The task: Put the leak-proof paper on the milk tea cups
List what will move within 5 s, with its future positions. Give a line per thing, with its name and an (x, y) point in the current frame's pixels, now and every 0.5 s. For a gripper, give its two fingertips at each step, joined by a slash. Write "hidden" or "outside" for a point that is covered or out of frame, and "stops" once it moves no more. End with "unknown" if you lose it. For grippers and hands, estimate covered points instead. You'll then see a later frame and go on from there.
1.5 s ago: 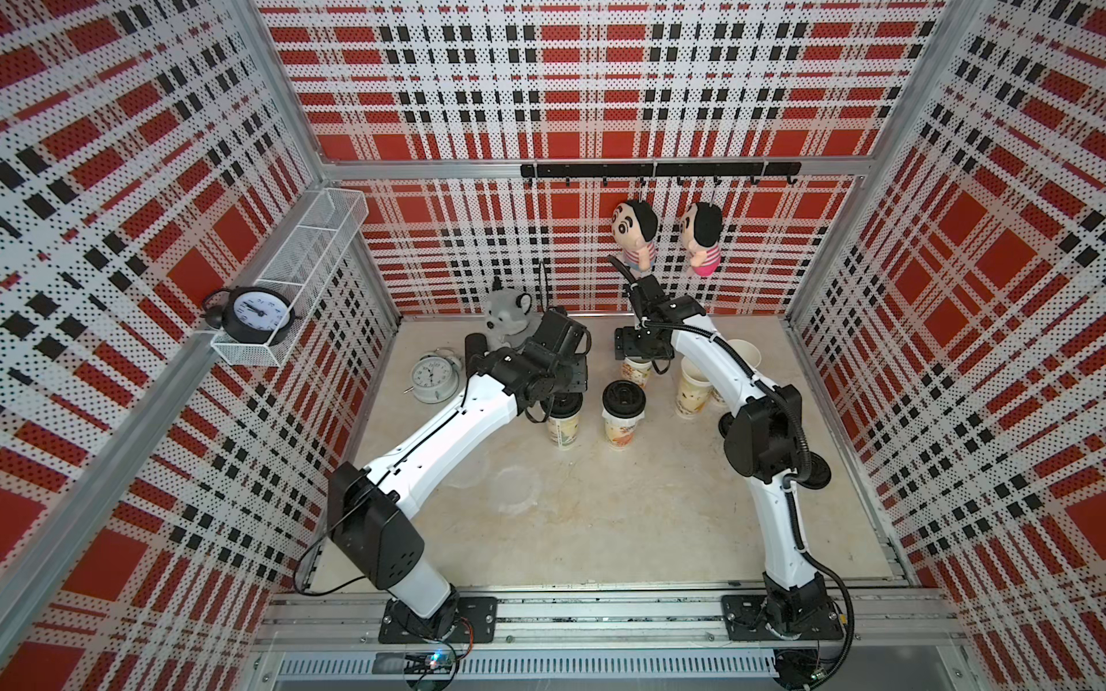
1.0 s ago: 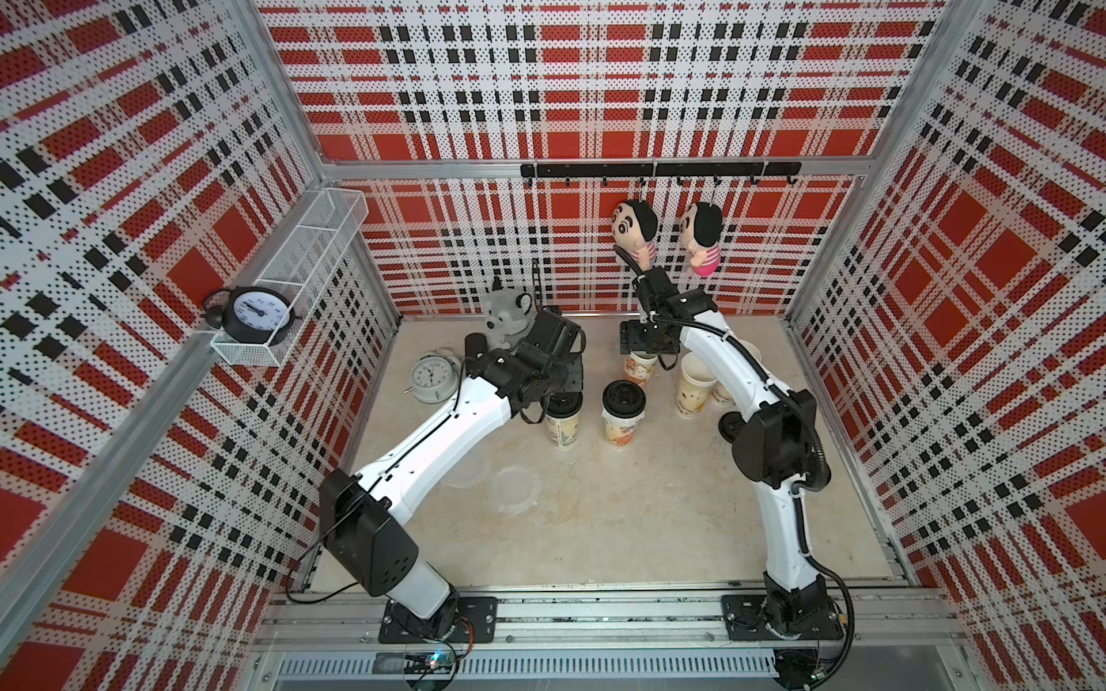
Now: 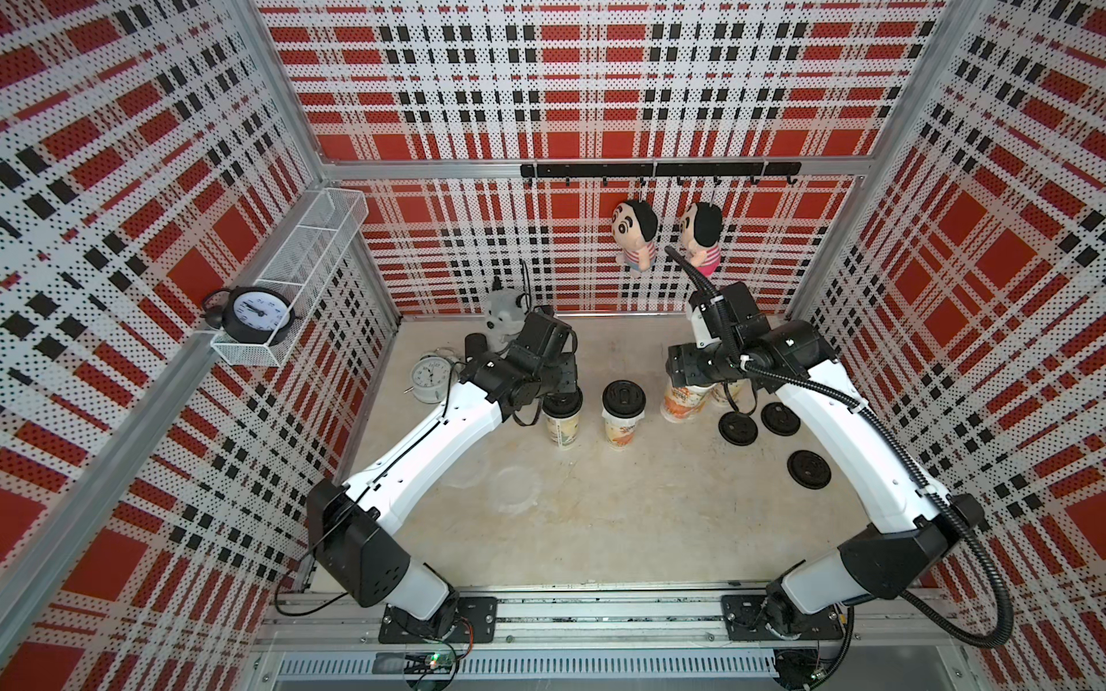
orange-printed milk tea cup: (683, 397) (639, 430) (595, 463) (578, 465) stops
robot's left gripper: (551, 369)/(572, 368) (529, 380)/(550, 378) (504, 394)/(526, 390) (497, 394)/(518, 389) (497, 398)/(518, 393) (490, 439)/(515, 432) (490, 477)/(512, 469) (485, 498)/(505, 487) (489, 498)/(501, 491) (492, 492)/(499, 488) (491, 492)/(508, 483)
robot's right gripper: (667, 368)/(706, 363) (616, 443)/(650, 426) (567, 457)/(600, 440) (552, 452)/(585, 437) (546, 458)/(585, 440) (540, 445)/(584, 426) (573, 401)/(616, 389) (602, 407)/(642, 397) (604, 409)/(643, 399) (611, 411)/(649, 402) (615, 410)/(654, 403)

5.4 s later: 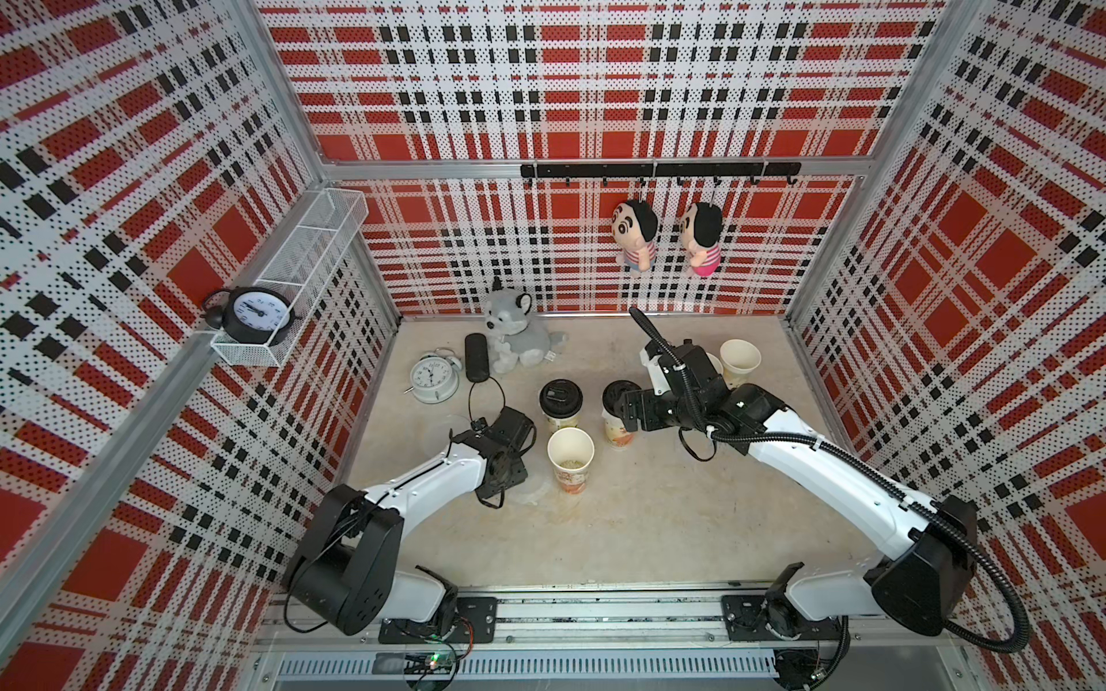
round translucent leak-proof paper: (525, 484) (527, 480) (527, 480) (518, 473) (525, 423) (553, 416) (574, 449) stops
robot's left gripper: (494, 483)/(512, 475) (497, 488)/(514, 481) (502, 484)/(512, 480) (502, 483)/(503, 482) (491, 414)/(492, 413) (537, 414)/(538, 414) (555, 445)/(556, 445) (554, 444)/(555, 444) (552, 444)/(553, 444) (544, 444)/(554, 444) (539, 444)/(558, 444)
robot's right gripper: (617, 407)/(656, 401) (620, 406)/(658, 401) (621, 404)/(659, 399) (621, 404)/(659, 399) (627, 387)/(666, 385) (633, 374)/(673, 374) (635, 377)/(676, 377) stops

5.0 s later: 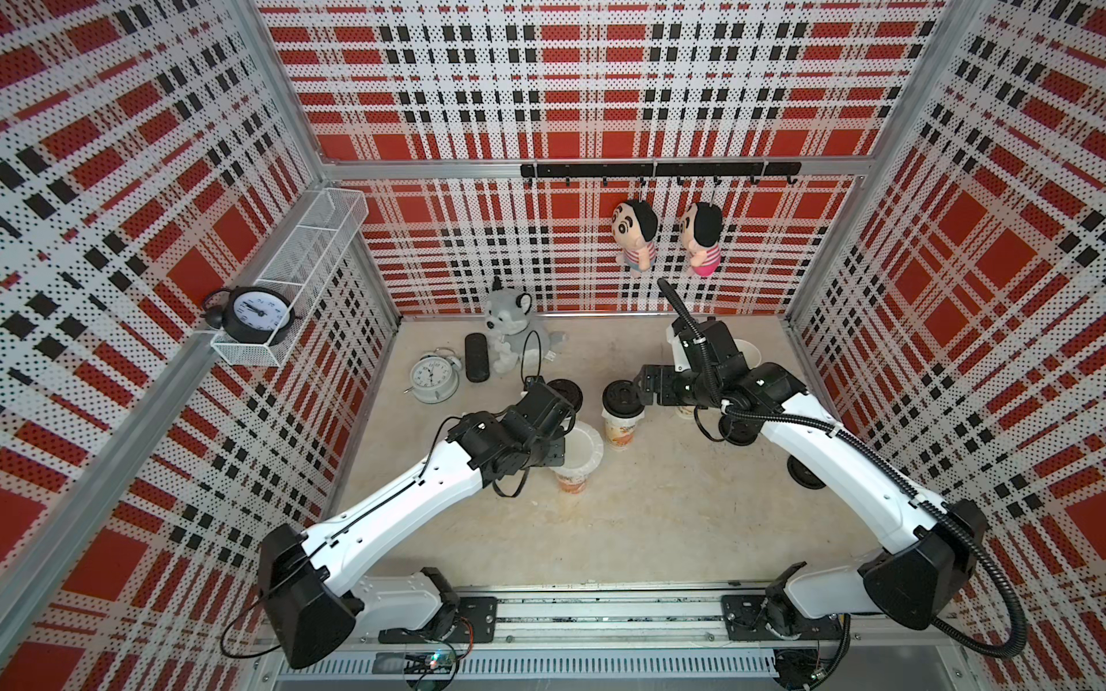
black cup lid: hidden (779, 418) (779, 418) (779, 418) (779, 418) (784, 410) (791, 396) (798, 382) (708, 405) (617, 428) (578, 442)
robot's left gripper: (539, 444)/(558, 444) (523, 406)/(553, 402) (518, 377)/(551, 372) (524, 376)/(556, 372) (523, 377)/(555, 373) (523, 377)/(554, 373) (523, 377)/(554, 373) (517, 375)/(550, 371) (507, 382)/(540, 377) (491, 387)/(525, 380) (477, 392)/(511, 385)
robot's right gripper: (636, 382)/(677, 383) (711, 367)/(755, 382) (770, 391)/(810, 415) (769, 394)/(807, 413) (766, 405)/(801, 422) (768, 409)/(797, 423) (769, 409)/(797, 422) (785, 371)/(816, 384) (654, 370)/(687, 361) (581, 438)/(608, 417) (565, 448)/(591, 427)

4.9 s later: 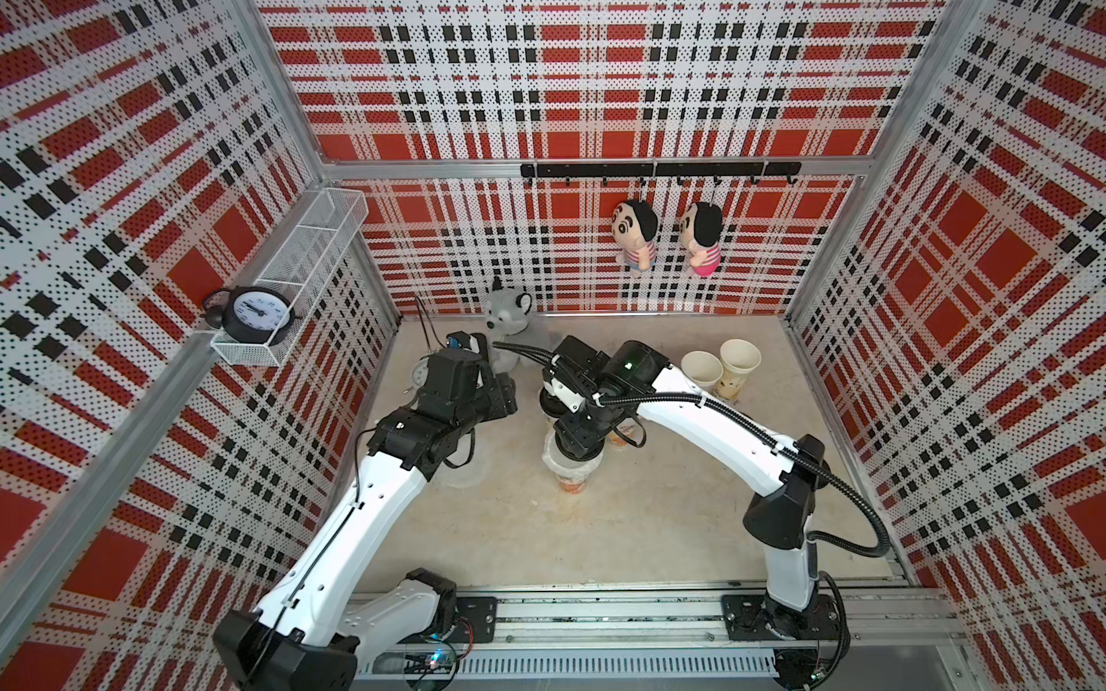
robot's left gripper: (479, 392)/(513, 384) (476, 394)/(510, 387) (476, 396)/(510, 388) (476, 397)/(509, 389) (474, 397)/(508, 390) (473, 397)/(507, 389) (474, 397)/(507, 390) (479, 403)/(513, 396) (540, 431)/(576, 437) stops
robot's right gripper: (566, 446)/(592, 425) (561, 451)/(586, 429) (560, 453)/(585, 431) (559, 455)/(585, 433) (557, 458)/(585, 434) (553, 460)/(585, 432) (552, 460)/(586, 430) (551, 441)/(591, 411) (626, 408)/(671, 395) (631, 416)/(675, 404) (630, 415)/(674, 404)

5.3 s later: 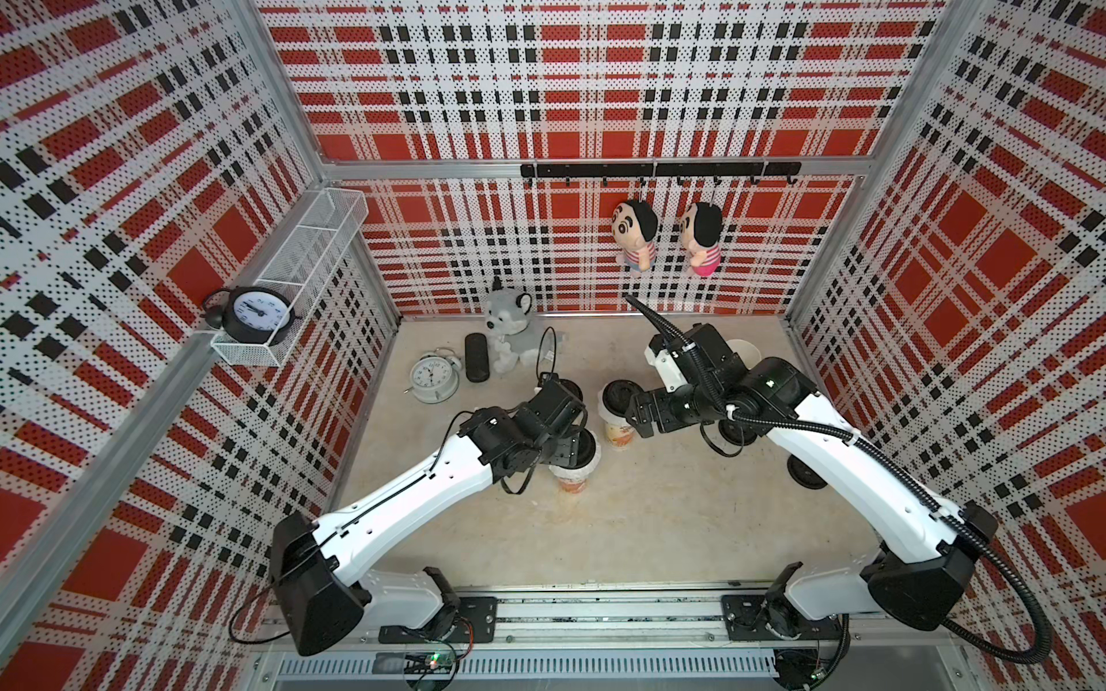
robot's left gripper: (535, 438)/(571, 442) (535, 439)/(571, 442) (535, 440)/(571, 442) (535, 440)/(570, 442) (535, 441)/(570, 443) (535, 442)/(570, 443) (534, 444)/(569, 445) (534, 443)/(569, 444) (534, 442)/(569, 443) (536, 439)/(563, 440) (530, 447)/(548, 446)
robot's right gripper: (628, 417)/(671, 405) (612, 426)/(650, 415) (599, 442)/(624, 434) (592, 443)/(612, 437) (591, 446)/(609, 440) (591, 447)/(609, 442) (591, 439)/(610, 434) (577, 443)/(598, 437) stops

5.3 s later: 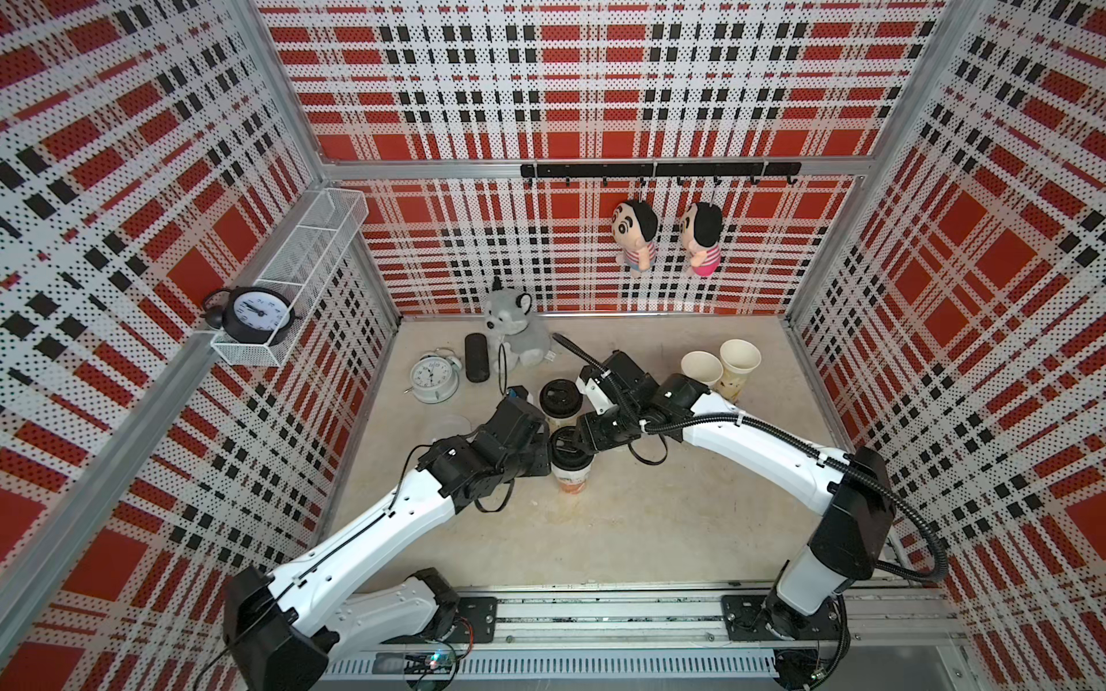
robot's left gripper: (533, 450)/(551, 449) (536, 452)/(551, 450) (541, 456)/(554, 453) (536, 454)/(554, 449) (528, 429)/(549, 426) (521, 422)/(542, 419) (517, 424)/(538, 421) (502, 423)/(530, 417) stops
robot's right gripper: (573, 444)/(592, 438) (573, 444)/(591, 439) (573, 444)/(591, 439) (573, 445)/(591, 439) (573, 443)/(592, 438) (573, 437)/(594, 431) (570, 433)/(600, 424) (658, 381)/(705, 380) (687, 385)/(732, 387) (681, 375)/(724, 377) (677, 371)/(719, 373)

